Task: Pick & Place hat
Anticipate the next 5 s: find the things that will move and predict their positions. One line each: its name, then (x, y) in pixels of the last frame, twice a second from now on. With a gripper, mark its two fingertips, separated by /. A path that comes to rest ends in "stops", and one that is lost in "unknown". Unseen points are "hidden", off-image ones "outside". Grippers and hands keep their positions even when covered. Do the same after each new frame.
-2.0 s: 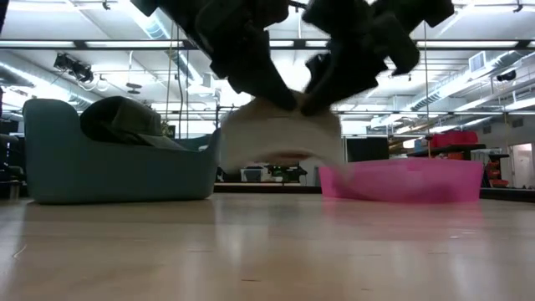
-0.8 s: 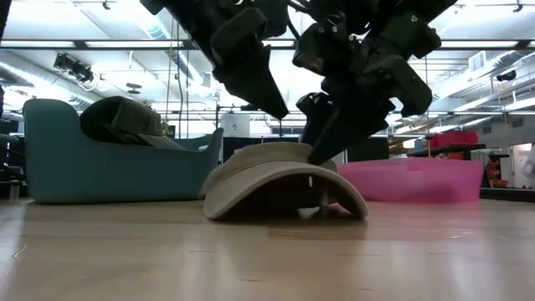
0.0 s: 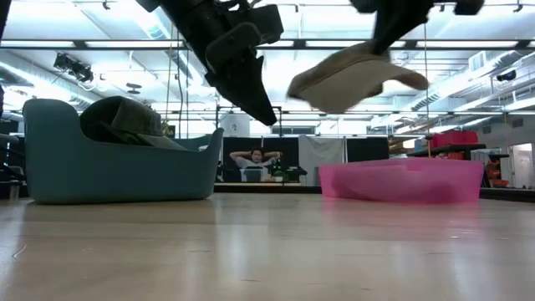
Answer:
beige baseball cap: (355, 78) (398, 120) (399, 154) (396, 162) (395, 167) stops
robot's left gripper: (271, 123)/(274, 123) (271, 124)/(274, 123) (270, 124)/(273, 123) (270, 124)/(273, 123) (270, 124)/(273, 123) (270, 124)/(273, 123) (270, 124)/(274, 123) (270, 124)/(275, 122) (278, 119)/(284, 115) stops
robot's right gripper: (375, 53)/(375, 53) (411, 93)/(411, 93) (406, 131)/(406, 131) (406, 153)/(398, 149) (407, 131)/(393, 124) (424, 38)/(413, 50) outside outside outside outside outside

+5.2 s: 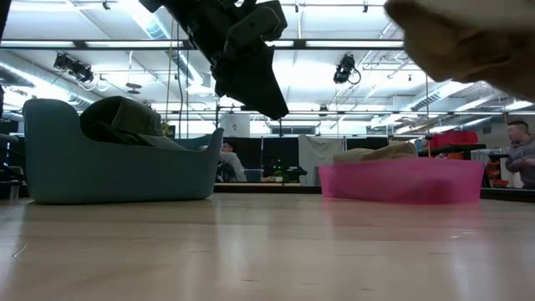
tan cloth cap: (478, 43) (410, 102) (384, 147) stops
robot's left gripper: (279, 117)/(286, 114) (280, 117)/(286, 114) (280, 117)/(286, 114) (279, 117)/(286, 114) (249, 57)/(255, 51) (187, 34)/(189, 27) (166, 46)/(167, 37) (154, 60)/(153, 52) (146, 77)/(144, 70) (145, 79)/(141, 73) (145, 80)/(141, 74)
robot's right gripper: outside (437, 93)/(436, 93) (406, 141)/(406, 140) (414, 149)/(407, 146) (406, 93)/(400, 92) outside outside/(407, 7) (430, 17)/(423, 25) (430, 39)/(424, 46) (430, 43)/(424, 50) (424, 52)/(418, 59)

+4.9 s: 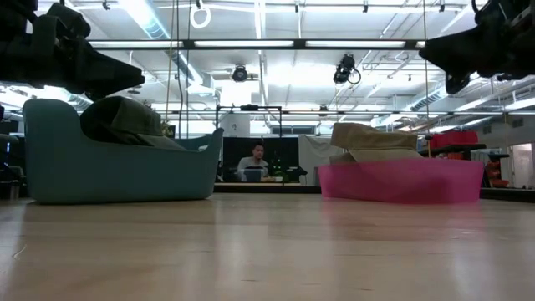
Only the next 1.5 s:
robot's right gripper: (425, 46)/(419, 53) (423, 68)/(418, 74) stops

